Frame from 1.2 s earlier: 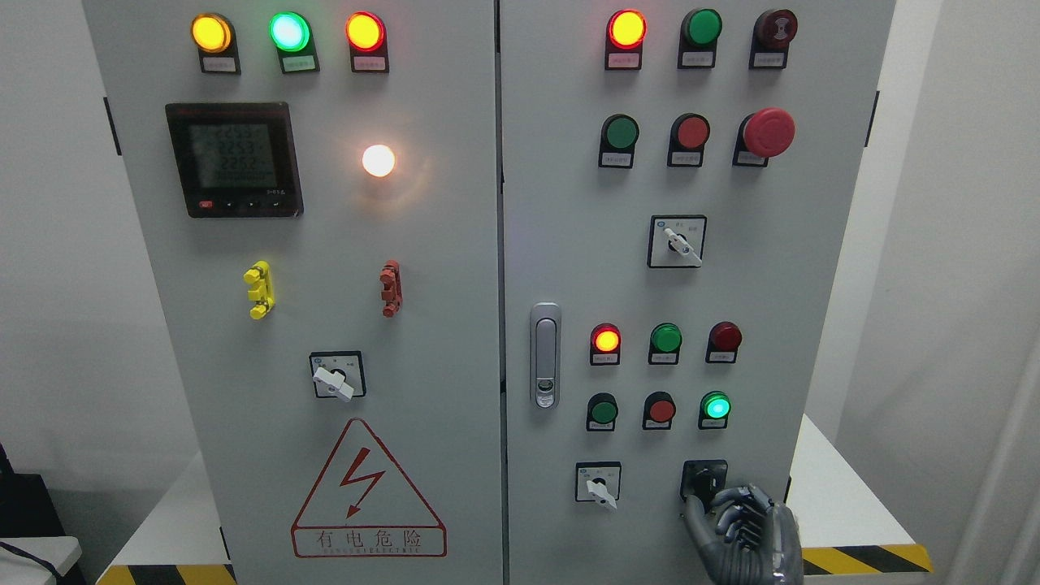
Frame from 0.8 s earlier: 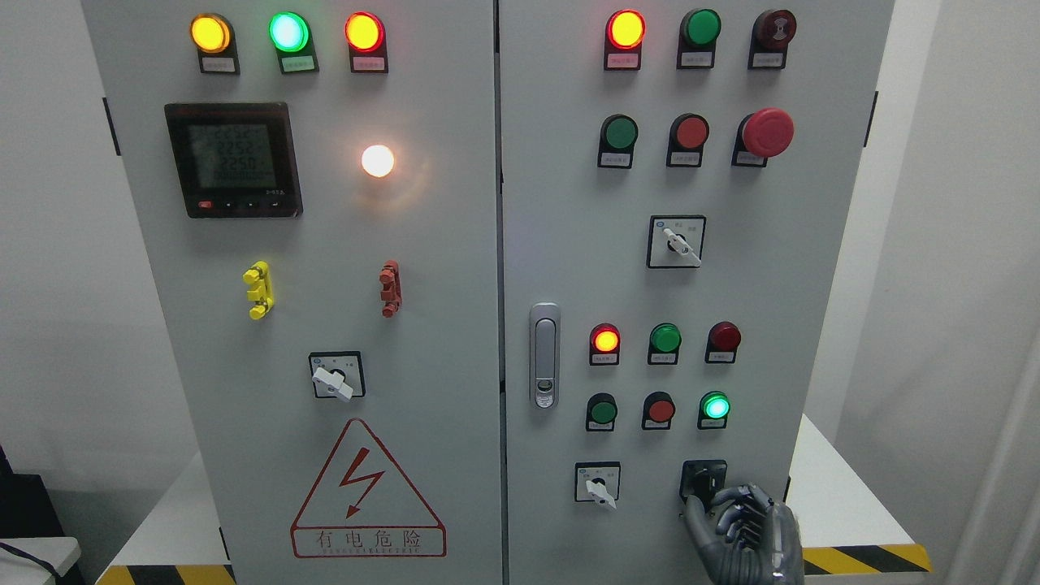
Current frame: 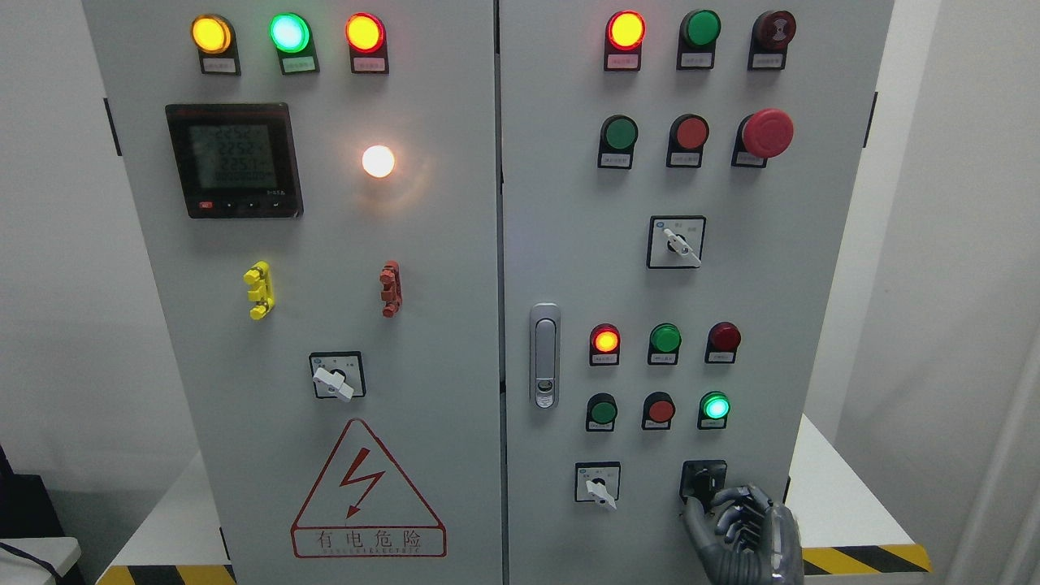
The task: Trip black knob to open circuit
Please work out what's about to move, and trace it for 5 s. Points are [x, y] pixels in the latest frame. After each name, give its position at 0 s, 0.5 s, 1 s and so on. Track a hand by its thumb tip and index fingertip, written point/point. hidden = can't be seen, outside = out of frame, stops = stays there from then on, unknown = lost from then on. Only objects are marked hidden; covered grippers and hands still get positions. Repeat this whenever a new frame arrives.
grey robot hand: [691, 497]/[713, 496] [689, 500]/[713, 496] [692, 501]/[713, 494] [695, 501]/[713, 492] [698, 501]/[715, 492] [700, 504]/[718, 494] [705, 506]/[724, 494] [710, 509]/[731, 494] [715, 520]/[738, 502] [719, 546]/[745, 523] [723, 571]/[753, 544]

